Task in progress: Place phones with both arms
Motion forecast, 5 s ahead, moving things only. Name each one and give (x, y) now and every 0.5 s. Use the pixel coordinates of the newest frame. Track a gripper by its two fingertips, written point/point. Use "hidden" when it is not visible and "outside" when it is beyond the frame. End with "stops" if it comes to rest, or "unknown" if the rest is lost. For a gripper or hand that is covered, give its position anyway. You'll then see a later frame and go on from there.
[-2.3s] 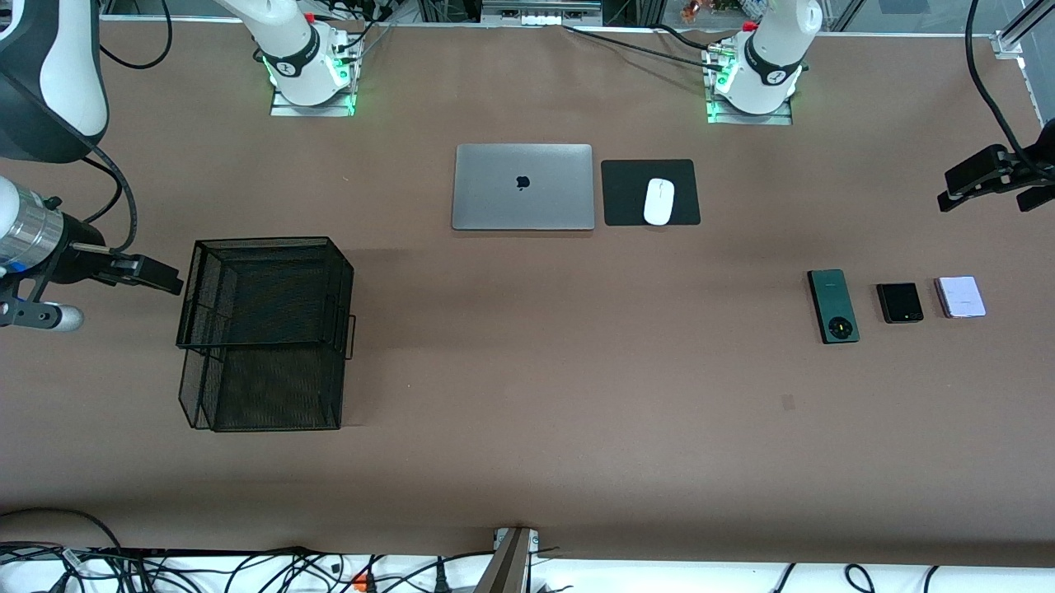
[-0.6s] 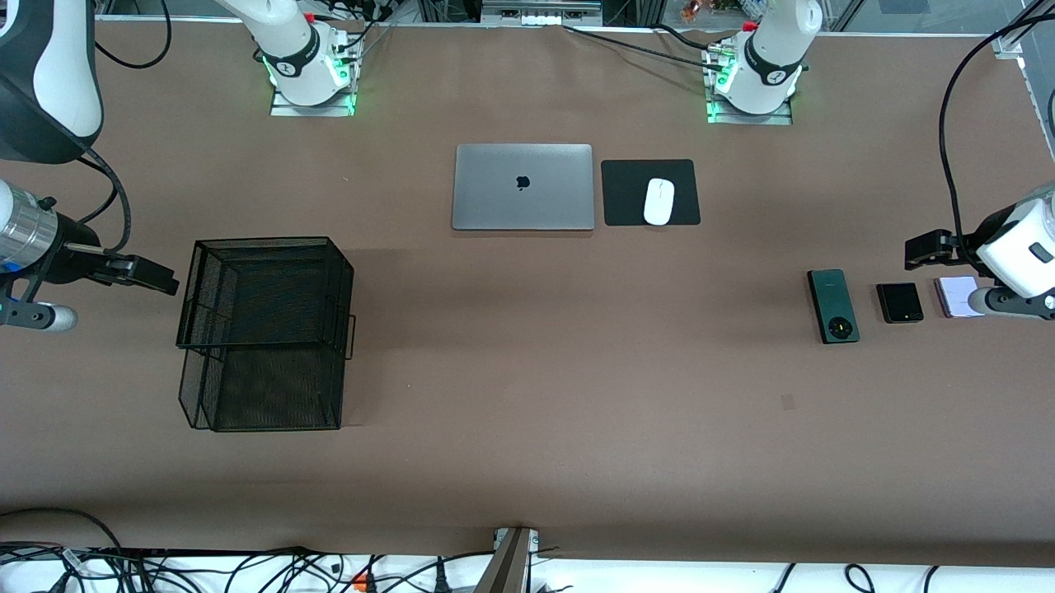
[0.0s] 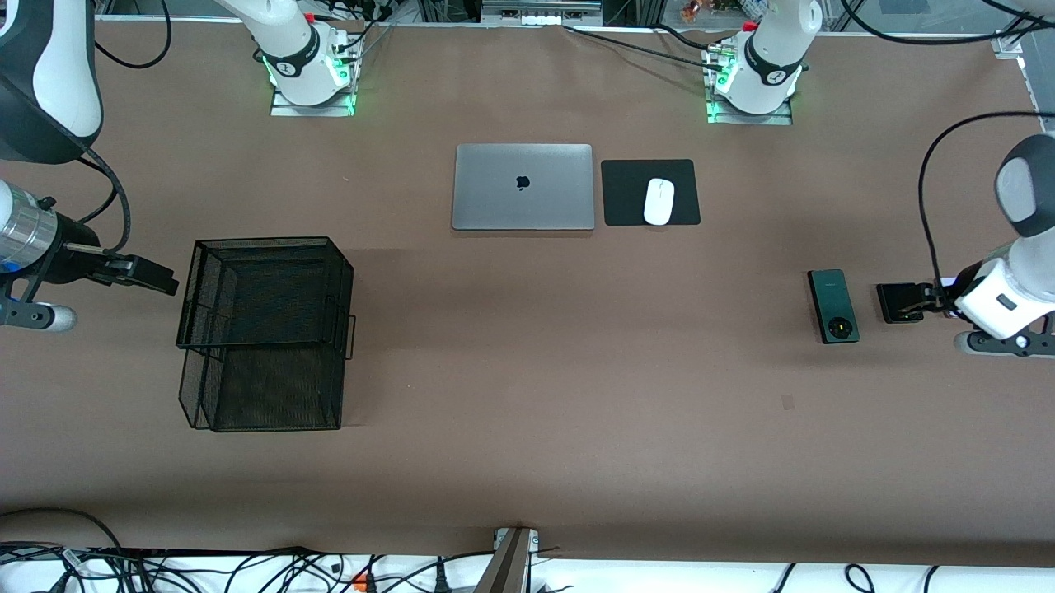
dark green smartphone: (833, 306) (833, 306) (833, 306) (833, 306) (833, 306) (833, 307) (832, 313) (831, 328) (762, 343) (634, 331) (533, 308)
robot's left gripper: (901, 310)/(960, 313) (860, 315)/(910, 317) (829, 302)/(873, 299) (821, 300)/(863, 296) (811, 305)/(852, 301) (809, 307)/(848, 303) (813, 310)/(847, 307) (818, 323)/(854, 322) (747, 350)/(783, 348) (606, 326)/(642, 321) (507, 300)/(542, 296)

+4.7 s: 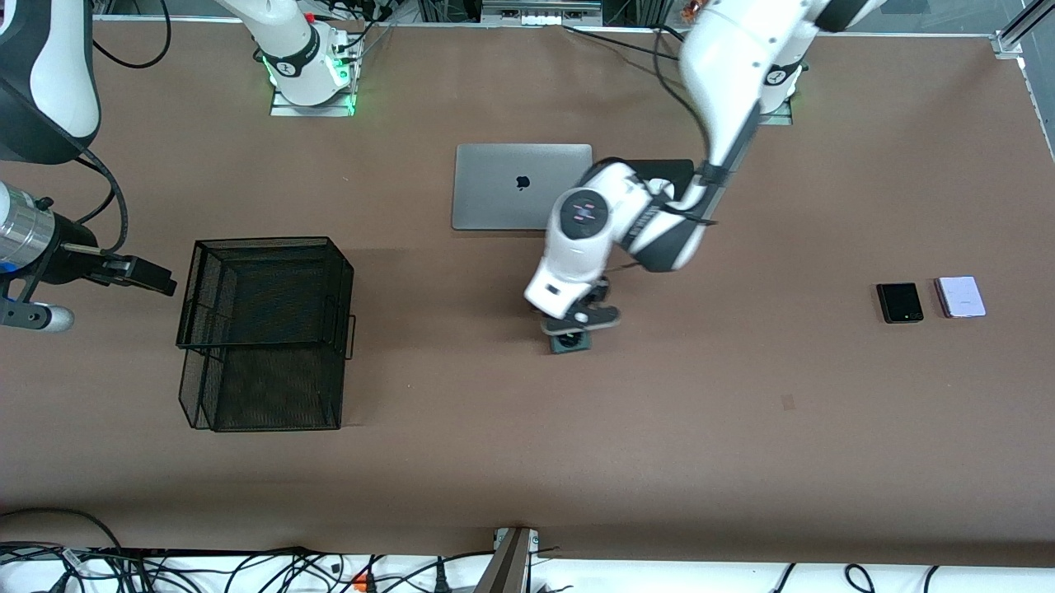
dark green smartphone: (569, 316) (500, 300) (492, 297) (486, 294) stops
robot's left gripper: (544, 311)/(580, 305) (480, 296)/(515, 293) (462, 289)/(496, 288) (458, 291)/(496, 289) (473, 316)/(519, 310) (597, 318)/(647, 308) (769, 320)/(820, 315) (880, 310)/(932, 310) (887, 299)/(933, 300) (895, 294)/(939, 294) (885, 299)/(928, 299)
robot's right gripper: (114, 281)/(171, 290) (114, 281)/(171, 290) (113, 281)/(171, 290) (114, 281)/(171, 290) (114, 281)/(171, 291) (139, 282)/(197, 289) (316, 289)/(370, 297) (427, 305)/(474, 309) (449, 304)/(493, 298) (452, 305)/(493, 298) (458, 301)/(499, 294)

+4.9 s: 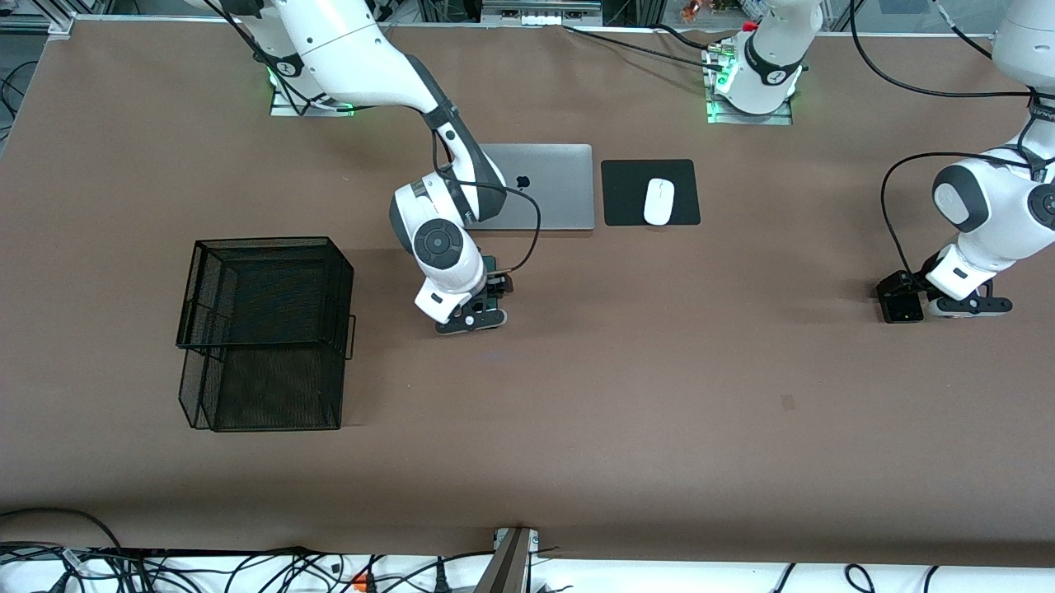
dark green smartphone: (480, 292) (480, 292) (480, 292) (479, 293) (445, 303) (340, 318) (254, 303) (216, 284) (218, 279) (221, 281) (226, 283)
black folded flip phone: (898, 301) (899, 302) (899, 302) (896, 308) (870, 327) (807, 348) (707, 346) (606, 328) (546, 313) (515, 310) (492, 309)
robot's left gripper: (885, 298)/(928, 298) (880, 300)/(923, 300) (878, 303)/(918, 302) (878, 308)/(912, 308) (873, 327)/(908, 328) (807, 351)/(842, 349) (680, 352)/(715, 344) (589, 329)/(622, 315) (523, 320)/(558, 310) (484, 316)/(519, 312) (473, 308)/(508, 306)
robot's right gripper: (457, 302)/(498, 295) (457, 304)/(497, 296) (462, 303)/(496, 297) (462, 303)/(497, 297) (450, 311)/(485, 306) (332, 327)/(374, 329) (201, 309)/(248, 311) (192, 292)/(234, 292) (201, 287)/(242, 284) stops

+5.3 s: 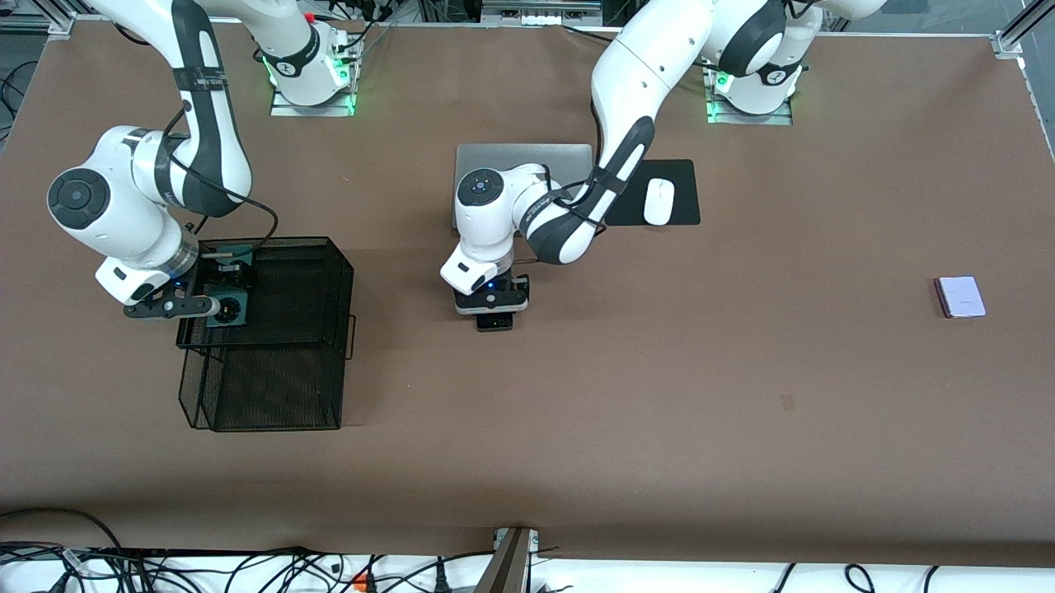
black folded flip phone: (493, 311) (495, 313) (495, 313) (495, 313) (495, 313) (495, 313) (495, 313) (495, 313) (495, 313) (482, 319) (415, 331)
robot's left gripper: (475, 311)/(510, 308) (468, 320)/(511, 317) (517, 355)/(564, 346) (634, 356)/(682, 347) (788, 347)/(840, 344) (881, 335)/(934, 336) (951, 321)/(1003, 320) (949, 304)/(996, 302) (942, 301)/(983, 301) stops
robot's right gripper: (204, 293)/(249, 290) (190, 304)/(242, 300) (239, 298)/(294, 299) (328, 289)/(378, 295) (456, 311)/(502, 312) (469, 317)/(512, 315) (470, 321)/(513, 318) (471, 320)/(513, 317) (475, 320)/(516, 316) (476, 324)/(511, 320) (387, 348)/(428, 349)

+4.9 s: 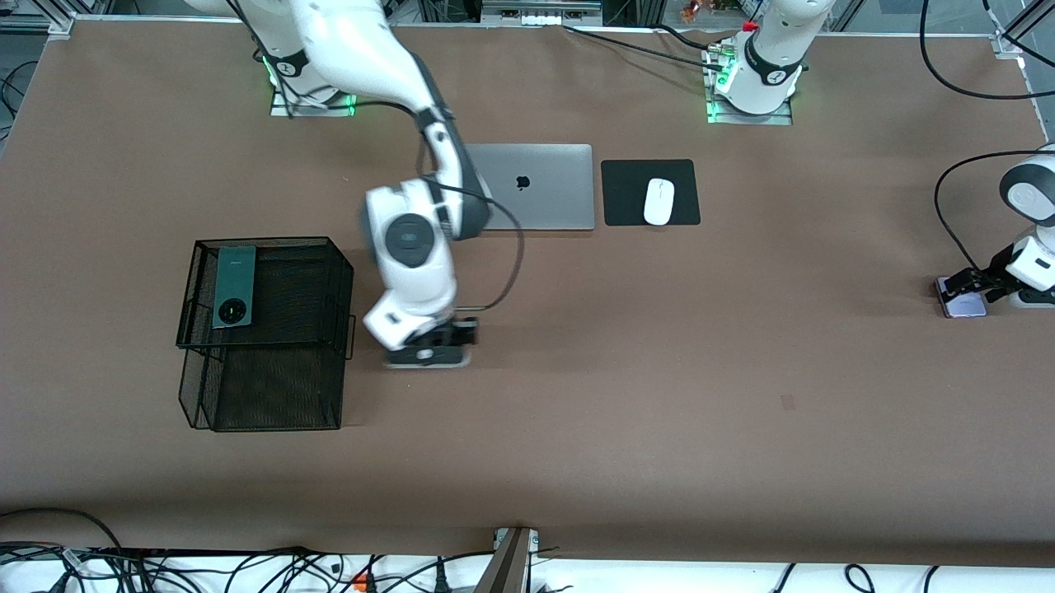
black folded flip phone: (445, 338) (314, 310) (279, 295) (292, 287) stops
lilac folded flip phone: (961, 296) (961, 296) (947, 312) (924, 335) (817, 340) (711, 346) (613, 339) (535, 319) (502, 303) stops
robot's left gripper: (947, 299)/(988, 298) (939, 303)/(979, 303) (943, 309)/(978, 309) (905, 345)/(940, 342) (797, 377)/(830, 368) (696, 367)/(727, 350) (601, 356)/(633, 337) (519, 325)/(555, 316) (477, 308)/(514, 304) (475, 310)/(512, 307) (488, 338)/(533, 331)
robot's right gripper: (420, 348)/(459, 348) (266, 316)/(311, 319) (269, 284)/(308, 289) (277, 287)/(315, 291) (268, 288)/(313, 293) (230, 294)/(279, 302) (208, 294)/(259, 303) (209, 296)/(260, 304) (209, 295)/(260, 304) (209, 295)/(261, 304) (217, 298)/(269, 304)

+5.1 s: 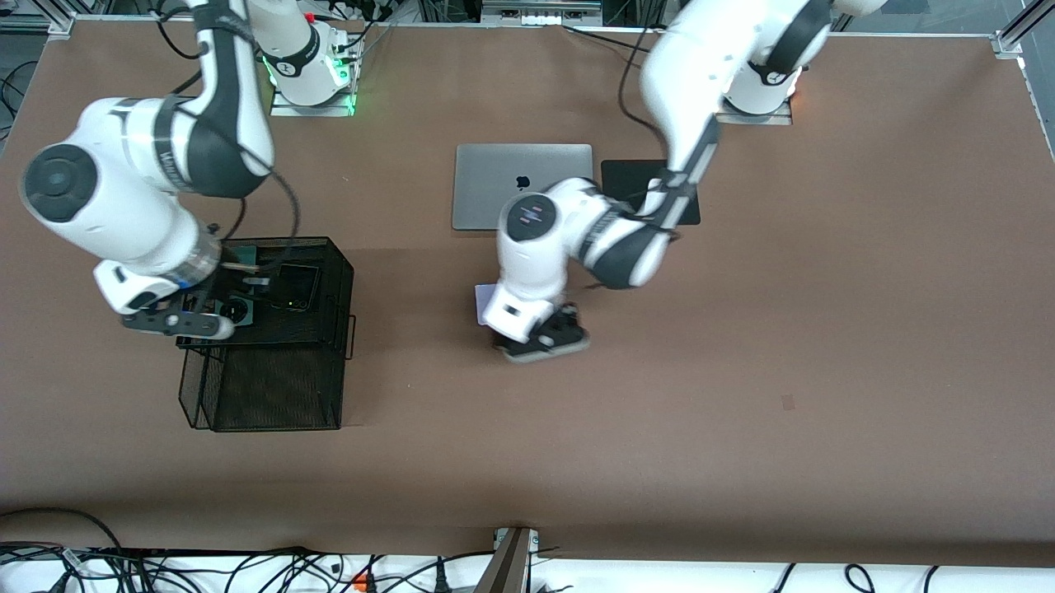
lilac folded flip phone: (495, 303) (495, 303) (495, 303) (495, 303) (495, 303) (495, 303) (495, 303) (490, 306) (453, 328) (342, 367) (226, 392)
robot's left gripper: (513, 350)/(559, 340) (692, 362)/(747, 349) (849, 328)/(913, 322) (900, 257)/(969, 256) (905, 218)/(973, 218) (884, 223)/(948, 224) (871, 216)/(936, 218) (883, 215)/(949, 216) stops
robot's right gripper: (233, 299)/(286, 304) (387, 298)/(435, 299) (452, 309)/(496, 306) (462, 311)/(504, 306) (468, 308)/(510, 302) (472, 306)/(513, 300) (474, 310)/(515, 304) (478, 311)/(514, 305) (434, 335)/(474, 333) (313, 370)/(359, 372) (207, 390)/(255, 391)

